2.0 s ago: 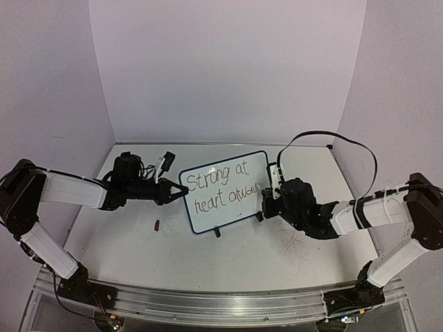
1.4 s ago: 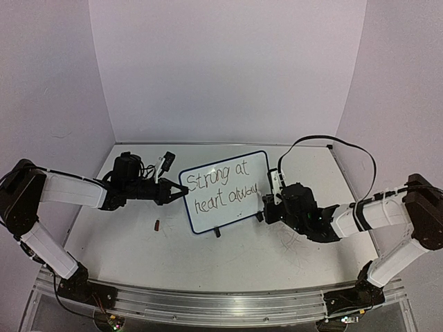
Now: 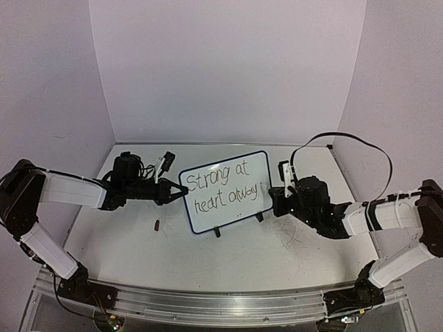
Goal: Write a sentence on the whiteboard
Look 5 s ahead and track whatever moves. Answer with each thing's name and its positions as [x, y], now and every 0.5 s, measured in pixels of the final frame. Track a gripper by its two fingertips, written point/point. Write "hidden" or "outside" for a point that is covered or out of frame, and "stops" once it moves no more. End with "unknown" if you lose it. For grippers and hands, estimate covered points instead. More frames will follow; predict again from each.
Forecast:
white marker pen: [272, 193] [270, 195] [269, 196] [268, 198] [271, 199] [268, 202] [270, 200] [275, 199] [276, 199] [292, 188] [297, 178]
left gripper: [188, 189]/[188, 192] [188, 189]/[188, 192] [188, 189]/[188, 192] [188, 189]/[188, 192] [188, 189]/[188, 192] [188, 189]/[188, 192] [188, 189]/[188, 192] [188, 189]/[187, 192] [188, 189]/[187, 192] [182, 182]/[181, 186] [160, 199]/[161, 203]
right gripper: [268, 192]/[271, 189] [267, 194]/[270, 191] [265, 194]/[269, 192] [264, 197]/[267, 194] [267, 198]/[270, 195] [264, 200]/[268, 198] [266, 199]/[270, 196] [271, 198]/[275, 195] [272, 198]/[275, 195] [287, 188]/[290, 185] [292, 178]/[295, 175]

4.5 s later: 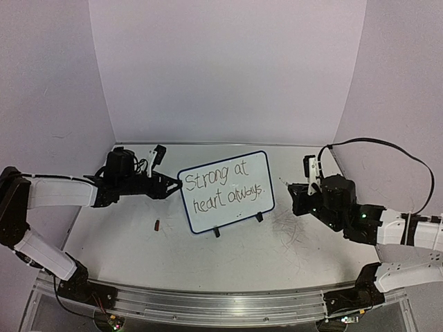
white marker pen: [292, 188] [297, 178] [299, 179] [298, 177] [285, 173] [246, 180] [225, 185] [214, 187] stops
red marker cap: [157, 225] [157, 225] [157, 225] [156, 225] hidden [160, 152] [183, 175] [192, 187] stops
left gripper: [182, 182]/[181, 186] [160, 199]/[161, 203] [159, 219]/[156, 220] [155, 226]/[150, 226] [147, 201]/[144, 202] [160, 152]/[160, 156] [182, 173]/[184, 178] [192, 184]/[194, 189] [193, 185]/[195, 190] stops
right gripper: [287, 188]/[290, 185] [292, 178]/[295, 175] [293, 179]/[296, 175] [294, 177]/[297, 174] [281, 174]/[284, 170] [243, 182]/[245, 178] [222, 186]/[223, 183] [211, 189]/[212, 185] stops

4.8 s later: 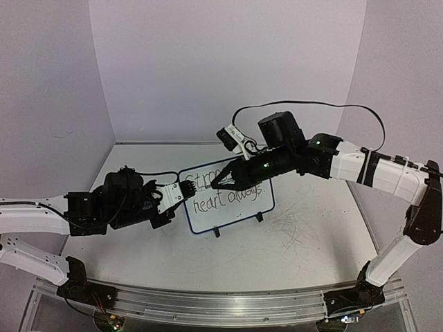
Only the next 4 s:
white marker pen: [214, 185] [210, 190] [206, 195] [207, 198] [295, 164] [311, 190] [305, 219] stops
red marker cap: [193, 187] hidden hidden hidden [305, 147] hidden hidden [302, 207] [302, 207]
left gripper: [193, 185]/[195, 190] [198, 190]/[199, 196] [203, 196]/[204, 202] [207, 206]/[208, 211] [186, 172]/[189, 174] [172, 153]/[176, 155] [161, 136]/[166, 137] [146, 98]/[151, 100] [131, 64]/[136, 68]
right gripper: [211, 187]/[212, 183] [205, 193]/[206, 189] [200, 199]/[200, 195] [200, 201]/[200, 197] [289, 165]/[291, 161] [308, 185]/[310, 182] [305, 206]/[306, 202] [342, 153]/[344, 147] [395, 82]/[399, 77]

